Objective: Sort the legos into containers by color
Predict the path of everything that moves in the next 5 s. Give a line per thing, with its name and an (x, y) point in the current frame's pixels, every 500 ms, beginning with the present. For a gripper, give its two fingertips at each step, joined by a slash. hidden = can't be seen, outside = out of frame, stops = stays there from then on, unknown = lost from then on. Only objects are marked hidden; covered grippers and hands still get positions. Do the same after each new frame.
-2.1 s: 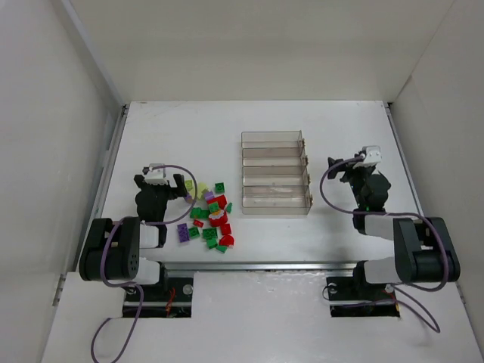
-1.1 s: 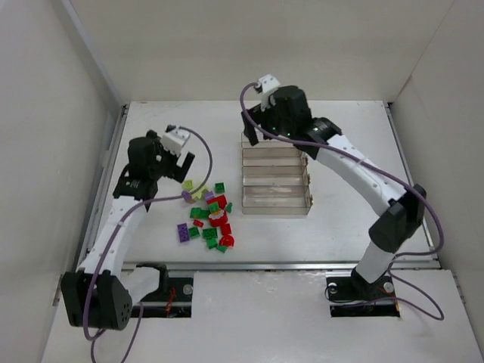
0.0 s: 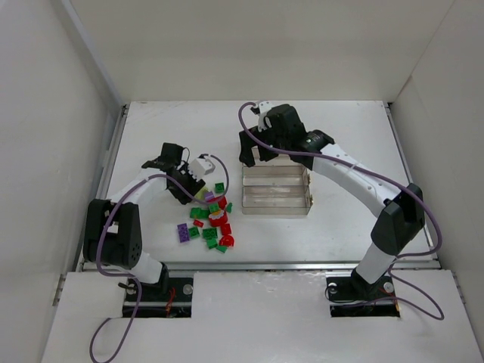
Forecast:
lime green brick: (197, 192) (197, 187) (219, 142) (227, 151) (227, 152) (226, 152) hidden (227, 153) (228, 154) (238, 146) (265, 129)
lime green brick: (202, 189) (203, 183) (225, 137) (234, 148) (234, 151) (232, 150) hidden (233, 152) (233, 153) (244, 144) (272, 126)
robot's left gripper: (185, 192)/(191, 199) (186, 186)/(191, 192) (203, 141)/(208, 149) (217, 148)/(221, 156) (216, 147)/(220, 155) (215, 145)/(220, 153) (216, 147)/(220, 155) (216, 149)/(220, 157) (216, 152)/(220, 160) (216, 155)/(221, 163) (210, 164)/(215, 172)
robot's right gripper: (240, 159)/(261, 149) (237, 154)/(259, 143) (240, 131)/(256, 121) (229, 141)/(243, 134) (233, 140)/(238, 137) (224, 148)/(237, 142) (224, 150)/(235, 144) (228, 148)/(235, 145) (231, 149)/(237, 146) (236, 146)/(243, 145) (254, 134)/(262, 134)

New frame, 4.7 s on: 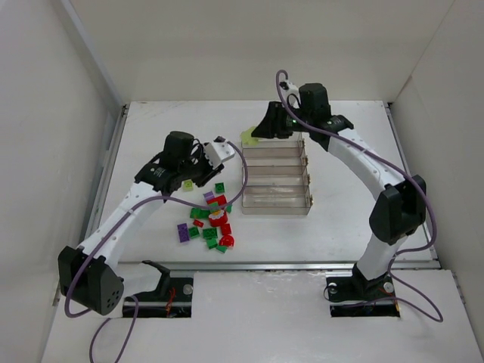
small purple brick: hidden (239, 147) hidden hidden (250, 147) hidden hidden hidden hidden (250, 147) (250, 147)
lime green brick: (247, 138) (279, 123) (291, 120) (289, 123) (285, 126) hidden hidden hidden (253, 156) hidden hidden
lime green brick: (254, 134) (286, 120) (297, 118) (296, 121) (293, 123) hidden hidden hidden (280, 132) (279, 179) (281, 179)
robot's left gripper: (211, 165)/(215, 173) (225, 152)/(230, 158) (248, 134)/(253, 139) (248, 123)/(263, 142) (255, 114)/(262, 146) (259, 132)/(265, 155) (259, 139)/(263, 152) (258, 141)/(261, 150) (244, 153)/(247, 162) (227, 150)/(232, 157) (229, 151)/(234, 158)
robot's right gripper: (252, 134)/(260, 134) (276, 125)/(286, 127) (297, 116)/(308, 118) (296, 120)/(308, 122) (280, 129)/(288, 127) (265, 141)/(273, 138) (266, 142)/(274, 138) (267, 140)/(275, 137) (277, 134)/(284, 133) (277, 145)/(277, 145) (274, 149)/(287, 148)

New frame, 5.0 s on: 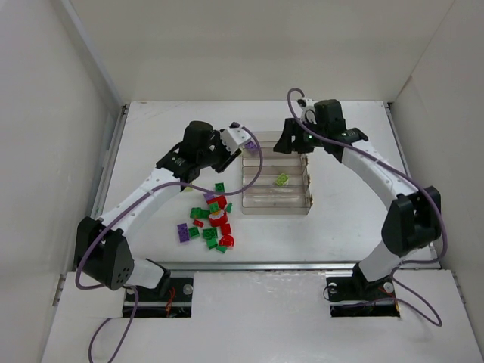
lime green brick: hidden (250, 163) (251, 163) (268, 147) (281, 148) (276, 170) (266, 180) stops
robot's left gripper: (229, 151)/(234, 158) (245, 157)/(248, 166) (246, 157)/(249, 165) (243, 155)/(246, 163) (234, 164)/(238, 171) (233, 165)/(237, 172) (234, 164)/(238, 171) (251, 163)/(253, 170) (258, 168)/(258, 179) (255, 157)/(258, 177) (192, 156)/(200, 175)
robot's right gripper: (274, 149)/(287, 148) (253, 160)/(262, 151) (247, 157)/(250, 154) (248, 154)/(252, 152) (278, 143)/(285, 143) (273, 168)/(280, 168) (267, 173)/(285, 171) (285, 149)/(305, 148) (289, 154)/(310, 154) (289, 155)/(309, 154) (278, 159)/(298, 156)

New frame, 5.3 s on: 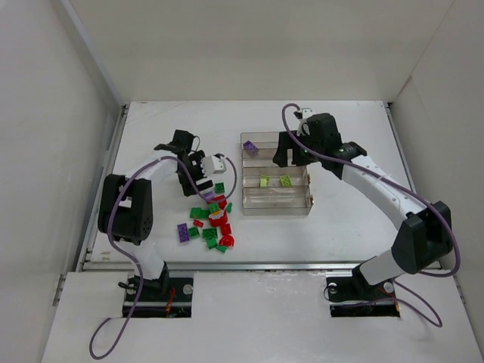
robot's left gripper: (192, 174)/(197, 193) (185, 181)/(187, 187) (214, 147)/(216, 155) (251, 174)/(252, 181) (249, 162)/(252, 182) (201, 172)/(203, 188) (181, 207)/(175, 232) (188, 217)/(178, 232) (189, 228)/(180, 239) (190, 232)/(185, 238) (191, 231)/(185, 237)
robot's right gripper: (273, 160)/(293, 157) (271, 158)/(291, 155) (271, 156)/(291, 154) (288, 146)/(310, 147) (287, 149)/(309, 150) (266, 162)/(287, 159) (258, 165)/(278, 159) stops

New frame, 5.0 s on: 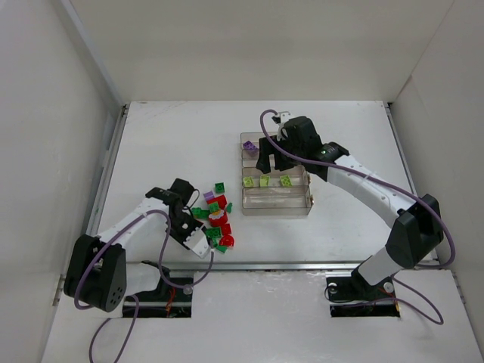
long purple brick: hidden hidden (244, 137) (259, 141) (273, 142) hidden hidden (284, 142) stops
robot's left gripper: (191, 231)/(185, 237) (193, 218)/(188, 225) (226, 154)/(225, 162) (258, 139)/(260, 145) (258, 125)/(265, 145) (195, 98)/(216, 112) (132, 167)/(161, 165) (125, 169)/(156, 164) (130, 168)/(161, 164) stops
robot's right gripper: (257, 166)/(277, 161) (255, 160)/(276, 155) (275, 143)/(296, 142) (291, 138)/(312, 139) (290, 141)/(311, 141) (264, 150)/(285, 142) (206, 182)/(224, 170) (199, 195)/(217, 183) (202, 201)/(217, 190) (200, 200)/(213, 191) (204, 200)/(211, 195)

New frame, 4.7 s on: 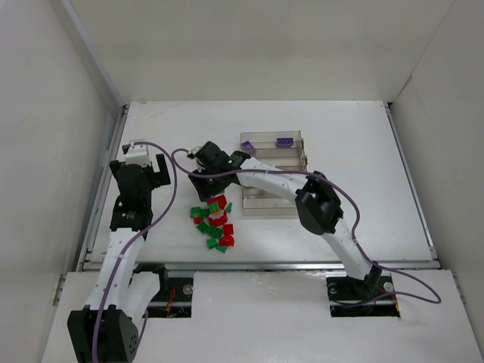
red, green and purple brick stack with flower piece: (216, 209) (215, 202) (220, 185) (232, 171) (234, 170) (233, 171) (233, 171) (233, 168) (230, 164) (230, 153) (233, 144)
robot's left gripper: (130, 170)/(161, 166) (133, 171)/(162, 167) (158, 162)/(177, 169) (196, 147)/(206, 171) (220, 158)/(221, 177) (220, 153)/(221, 177) (222, 161)/(223, 171) (223, 162)/(223, 171) (218, 163)/(220, 172) (216, 154)/(219, 163) (221, 142)/(223, 152)
robot's right gripper: (201, 200)/(212, 192) (203, 199)/(211, 194) (210, 170)/(217, 165) (217, 161)/(222, 153) (219, 163)/(223, 154) (218, 163)/(222, 155) (216, 166)/(219, 157) (215, 170)/(222, 153) (222, 152)/(241, 137) (252, 139)/(266, 135) (243, 146)/(248, 142)

